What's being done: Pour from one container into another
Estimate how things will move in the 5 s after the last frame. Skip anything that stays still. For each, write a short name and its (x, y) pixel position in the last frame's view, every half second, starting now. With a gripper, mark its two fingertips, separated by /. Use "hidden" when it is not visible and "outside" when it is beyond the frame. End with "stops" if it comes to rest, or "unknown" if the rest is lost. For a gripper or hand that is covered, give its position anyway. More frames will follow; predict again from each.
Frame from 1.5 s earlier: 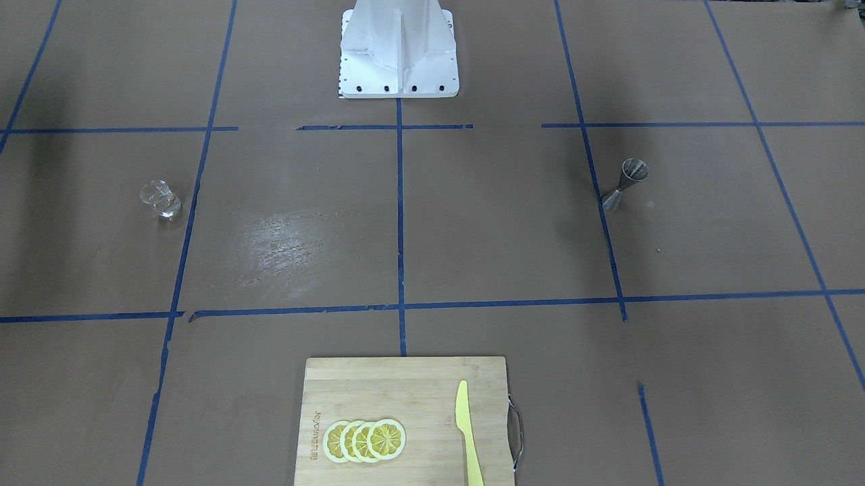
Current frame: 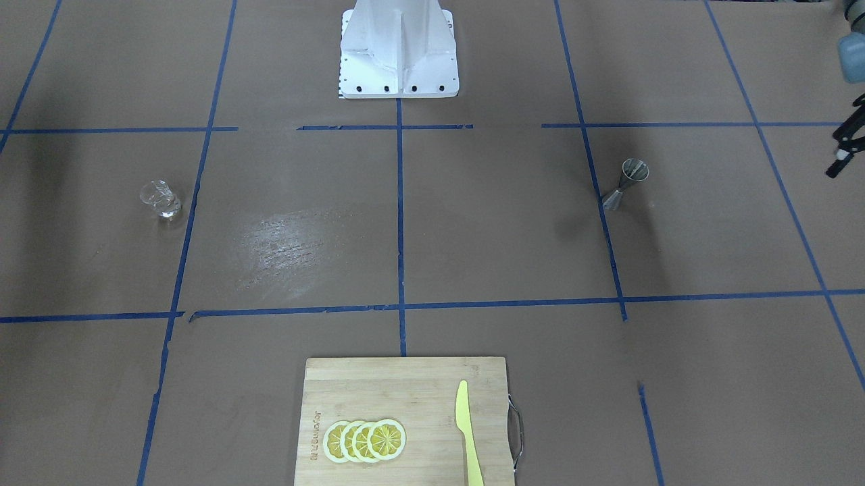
robot's left gripper: outside/(828, 179) (787, 214)/(736, 187) (748, 194)/(700, 169) (705, 195)/(658, 176) (688, 187)/(641, 173) (672, 186)/(625, 174) (655, 190)/(611, 177) (641, 193)/(601, 181) (633, 197)/(602, 188) stops

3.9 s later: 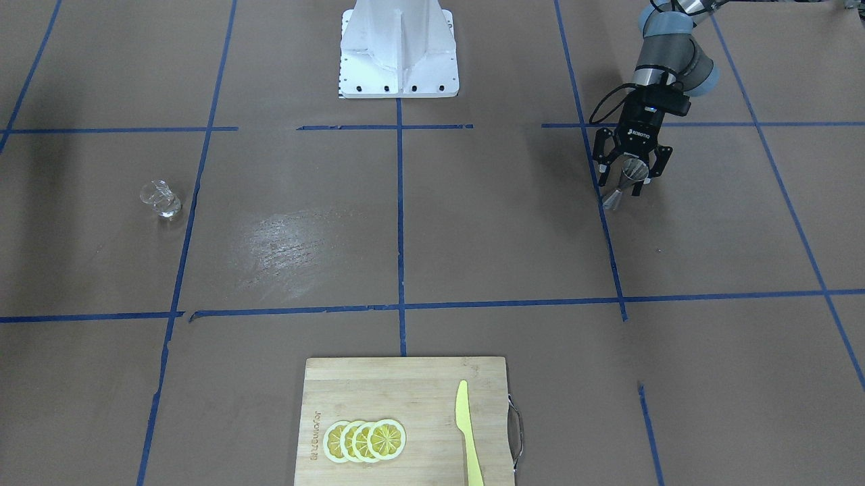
steel jigger: (624, 185) (624, 185) (624, 185) (624, 185) (624, 185) (624, 184) (608, 171) (591, 159) (574, 147) (537, 158) (488, 168)
robot's left gripper: (635, 196)/(601, 187) (632, 199)/(604, 191) (629, 199)/(606, 193) (629, 199)/(607, 193) (628, 199)/(608, 193) (622, 197)/(612, 194) (613, 187)/(603, 183) (593, 171)/(584, 166) (569, 162)/(561, 155) (534, 169)/(528, 161) (462, 197)/(457, 188)

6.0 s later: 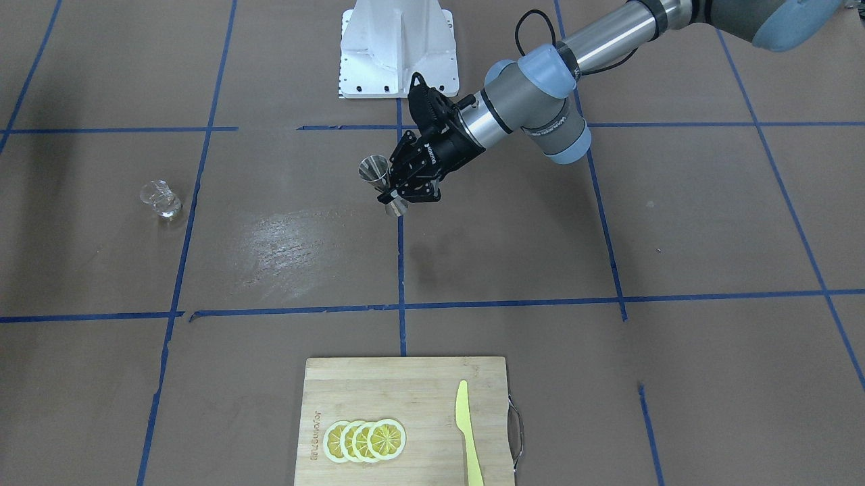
robot's right gripper: outside outside outside (68, 195)/(14, 193) (135, 202)/(83, 197) (155, 202)/(101, 197) (163, 203)/(111, 198) (168, 204)/(118, 200) (178, 212)/(128, 207) (185, 212)/(136, 208) (189, 210)/(141, 206)

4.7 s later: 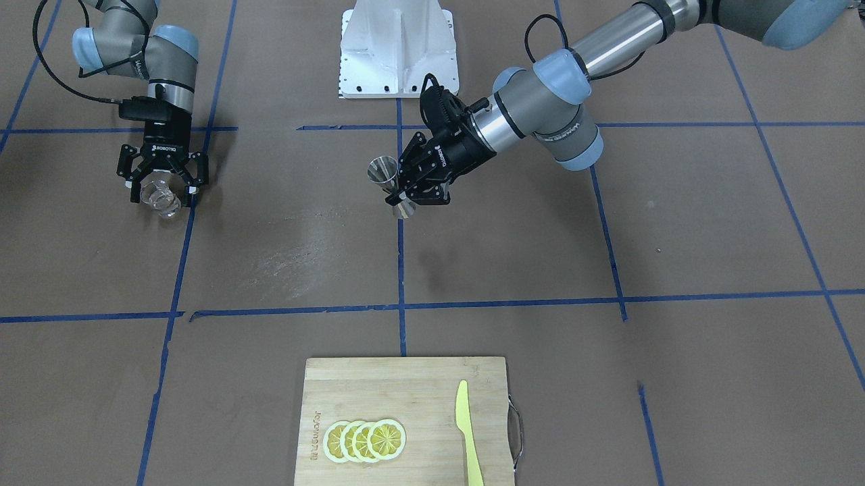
small clear glass cup: (161, 200) (161, 200) (161, 200) (161, 200) (161, 200) (161, 196) (170, 197) (200, 195) (241, 188) (273, 181) (303, 173)
robot's right gripper: (187, 211)/(138, 207) (188, 211)/(143, 207) (183, 213)/(146, 210) (182, 214)/(146, 211) (176, 214)/(149, 212) (178, 211)/(150, 210) (184, 215)/(155, 213) (203, 220)/(171, 218) (259, 209)/(225, 210) (298, 195)/(263, 197) (329, 188)/(294, 188)

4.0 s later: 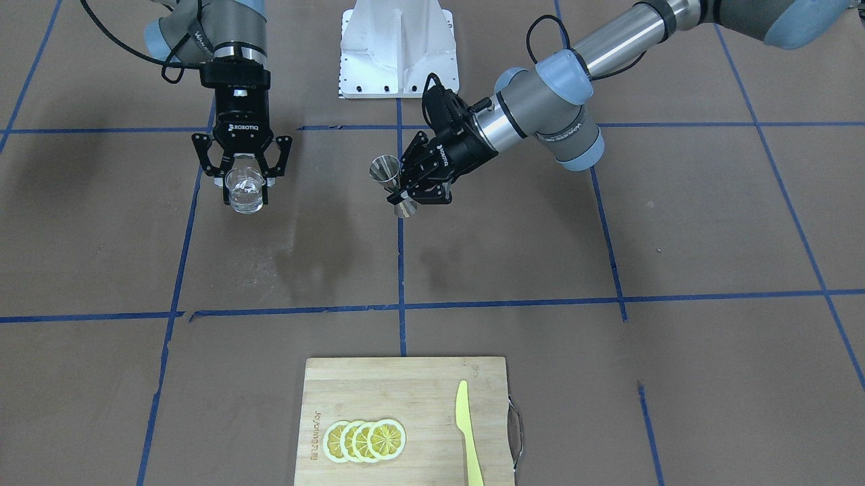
small clear glass cup: (245, 188) (275, 180) (306, 172) (330, 166) (334, 167) (336, 167) (339, 164) (343, 161) (348, 157) stops
robot's right gripper: (263, 208)/(229, 209) (301, 194)/(266, 196) (332, 188)/(297, 188) (346, 186)/(312, 184) (346, 187)/(314, 183) (344, 189)/(314, 184) (352, 184)/(323, 177) (357, 178)/(330, 169) (359, 175)/(332, 166) stops

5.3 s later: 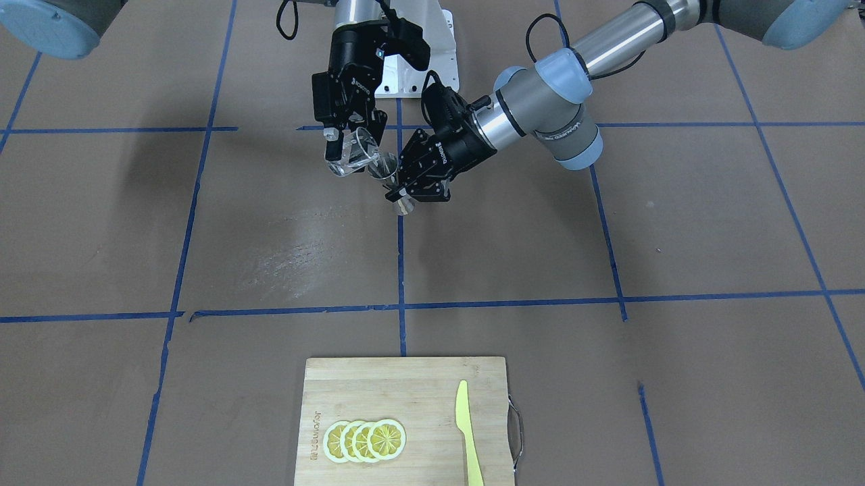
small clear glass cup: (351, 154) (350, 154) (349, 154) (349, 153) (350, 152) (350, 151) (349, 151) (349, 150) (349, 148) (349, 136) (349, 125)
robot's right gripper: (357, 174)/(335, 163) (356, 174)/(334, 163) (354, 175)/(332, 163) (352, 175)/(332, 164) (352, 175)/(332, 163) (354, 173)/(334, 161) (352, 173)/(334, 160) (351, 171)/(334, 158) (351, 171)/(334, 158) (352, 162)/(334, 148) (352, 146)/(330, 133)

